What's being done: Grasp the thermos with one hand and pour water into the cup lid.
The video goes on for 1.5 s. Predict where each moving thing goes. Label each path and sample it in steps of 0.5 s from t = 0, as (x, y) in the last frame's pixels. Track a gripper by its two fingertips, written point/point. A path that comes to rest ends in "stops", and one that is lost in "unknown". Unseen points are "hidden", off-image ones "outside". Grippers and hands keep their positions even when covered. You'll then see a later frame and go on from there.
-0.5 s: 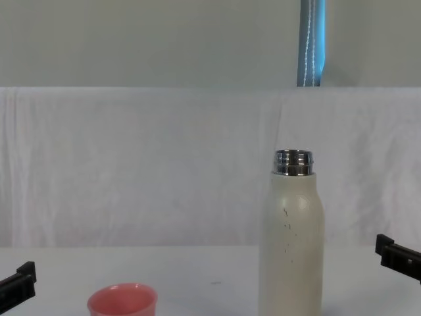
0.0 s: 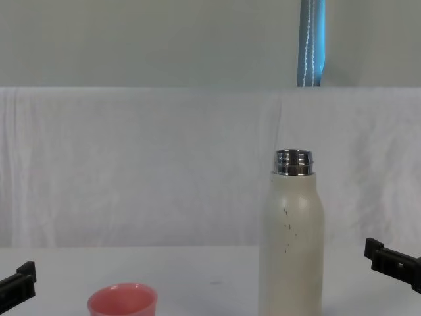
robot's right gripper: (367, 238)/outside (370, 244)/outside (379, 256)/outside (379, 259)/outside

